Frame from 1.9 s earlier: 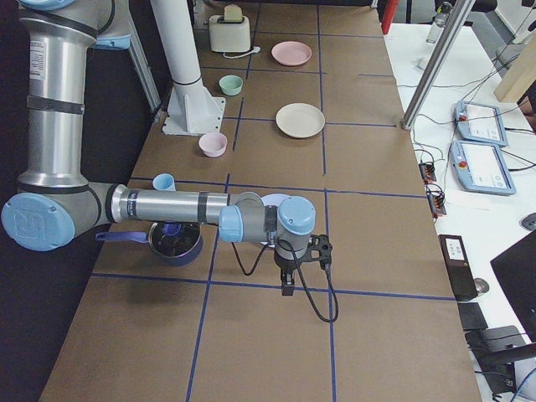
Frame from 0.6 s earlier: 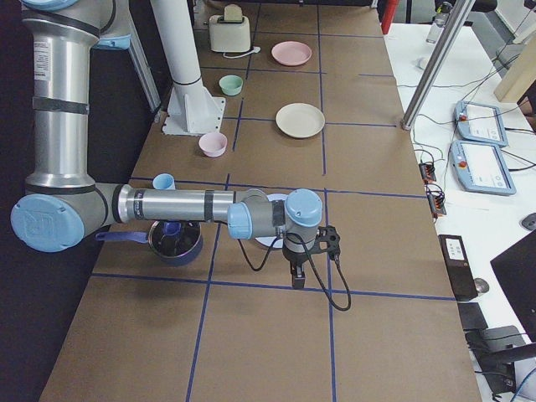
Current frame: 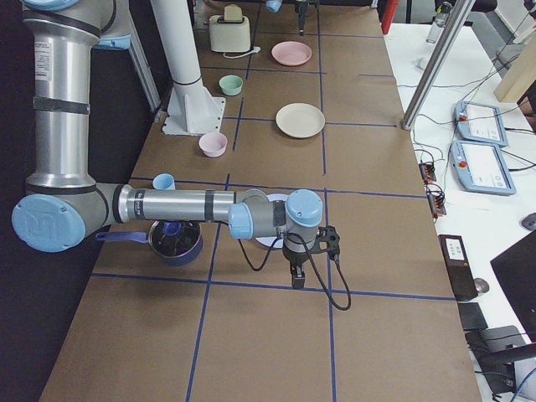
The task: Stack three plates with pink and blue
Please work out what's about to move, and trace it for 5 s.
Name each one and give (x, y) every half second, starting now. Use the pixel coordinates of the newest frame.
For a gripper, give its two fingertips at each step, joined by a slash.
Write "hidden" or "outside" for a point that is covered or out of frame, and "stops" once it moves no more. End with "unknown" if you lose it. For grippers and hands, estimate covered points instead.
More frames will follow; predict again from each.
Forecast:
pink plate: (291, 53) (291, 53) (292, 53) (297, 59) (309, 72) (309, 96) (305, 107) (301, 118) stops
robot's left gripper: (302, 31)/(301, 37) (297, 40)/(296, 46) (292, 46)/(292, 48) (294, 48)/(294, 48) (303, 63)/(303, 63) (299, 90)/(299, 90) (292, 102)/(293, 102) (300, 76)/(301, 82) (305, 29)/(301, 36) outside/(288, 6) outside/(284, 3)
robot's right gripper: (292, 256)/(296, 283) (292, 256)/(295, 284) (291, 256)/(295, 284) (292, 256)/(295, 284) (292, 256)/(295, 284) (291, 257)/(295, 285) (291, 257)/(294, 285) (293, 256)/(296, 283) (296, 252)/(300, 279) (298, 243)/(301, 270) (295, 228)/(294, 252)

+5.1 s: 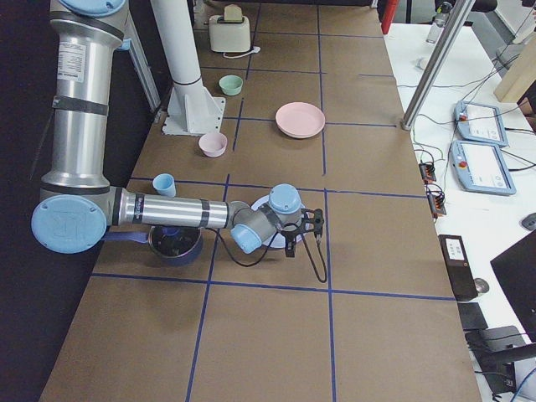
light blue plate: (279, 220) (279, 220) (282, 209) (287, 191) (301, 151) (304, 120) stops
robot's right gripper: (293, 227)/(292, 251) (281, 231)/(279, 252) (276, 242)/(275, 245) (277, 224)/(277, 225) (300, 165)/(299, 166) (295, 130)/(294, 131) (291, 126)/(291, 127) (298, 122)/(293, 133) (320, 146)/(317, 163) (319, 212)/(324, 236) (282, 257)/(286, 285)

